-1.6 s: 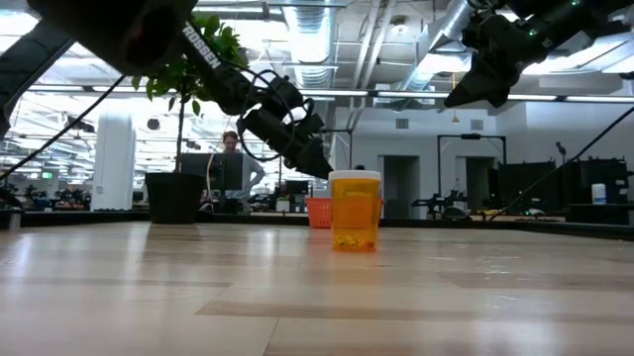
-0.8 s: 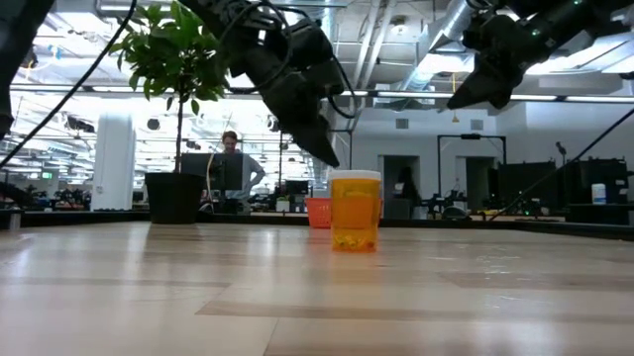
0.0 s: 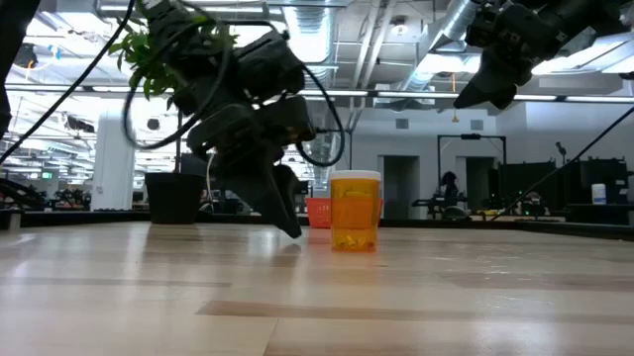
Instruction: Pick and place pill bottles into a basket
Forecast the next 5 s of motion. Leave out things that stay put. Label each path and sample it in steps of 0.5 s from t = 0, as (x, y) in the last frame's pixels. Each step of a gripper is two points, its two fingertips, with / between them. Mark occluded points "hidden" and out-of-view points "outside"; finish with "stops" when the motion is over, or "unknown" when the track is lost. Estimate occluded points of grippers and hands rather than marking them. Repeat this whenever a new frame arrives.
robot's left gripper: (296, 233)/(285, 225) (289, 243)/(281, 239) (292, 241)/(283, 243) (281, 248)/(271, 252) (251, 210)/(242, 213) (252, 198)/(244, 201) (245, 203)/(236, 207) (240, 206)/(229, 210) (258, 192)/(245, 188) (262, 187)/(252, 180) (256, 192)/(249, 184)
robot's right gripper: (456, 106)/(456, 106) (457, 107)/(457, 107) (457, 107)/(457, 107) (407, 97)/(407, 100) (367, 148)/(367, 148) (343, 166)/(341, 165) (338, 181)/(336, 181) (350, 110)/(347, 119) (381, 80)/(378, 93) (389, 127)/(386, 134) (394, 176)/(387, 186)

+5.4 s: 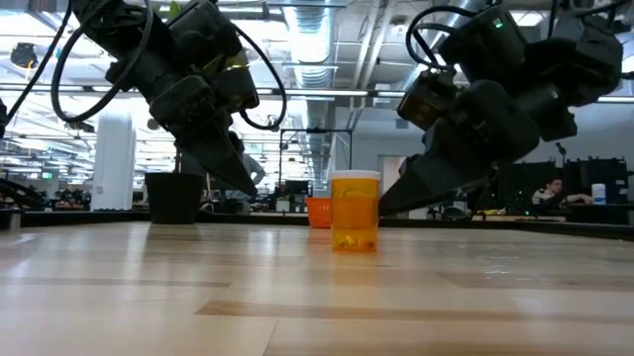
amber pill bottle with white cap: (355, 211) (355, 211) (355, 211) (355, 211) (355, 211) (354, 211) (352, 206) (336, 181) (319, 149) (331, 135) (343, 122)
robot's right gripper: (390, 199)/(378, 211) (388, 206)/(373, 219) (388, 206)/(372, 218) (381, 194)/(360, 210) (366, 186)/(344, 199) (362, 188)/(344, 198) (359, 189)/(347, 197) (338, 163)/(330, 174) (307, 112)/(309, 122) (317, 85)/(323, 94) (338, 112)/(345, 119)

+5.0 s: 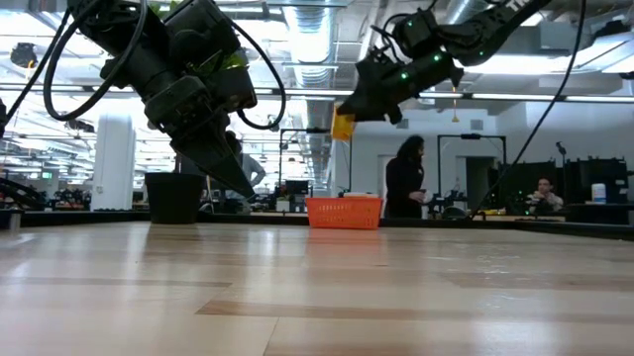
amber pill bottle with white cap: (343, 122) (356, 134) (339, 145) (326, 157) (329, 172) (335, 181) (334, 190) (334, 200) (334, 205) stops
robot's left gripper: (250, 194)/(244, 186) (250, 194)/(244, 186) (251, 193)/(245, 186) (251, 194)/(245, 186) (251, 194)/(245, 186) (251, 193)/(245, 186) (252, 193)/(246, 185) (252, 193)/(246, 185) (252, 193)/(246, 185) (276, 112)/(273, 97) (216, 40)/(209, 18)
robot's right gripper: (338, 112)/(345, 119) (350, 127)/(358, 132) (336, 121)/(344, 127) (320, 153)/(328, 158) (325, 168)/(333, 173) (328, 171)/(337, 176) (325, 189)/(335, 193) (324, 188)/(334, 193) (321, 180)/(332, 186) (336, 85)/(346, 98) outside/(410, 16)

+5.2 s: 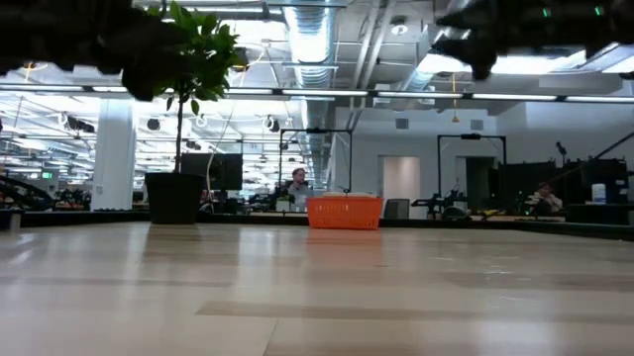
robot's left gripper: (202, 61)/(193, 37) (191, 97)/(184, 77) (188, 115)/(189, 98) (182, 139)/(181, 129) (164, 143)/(158, 135) (169, 103)/(169, 85) (168, 105)/(174, 88) (167, 108)/(174, 93) stops
robot's right gripper: (435, 23)/(431, 45) (446, 89)/(445, 104) (456, 78)/(452, 92) (456, 124)/(453, 138) (467, 157)/(464, 169) (507, 80)/(488, 101) (505, 58)/(488, 80) (503, 64)/(487, 86) stops

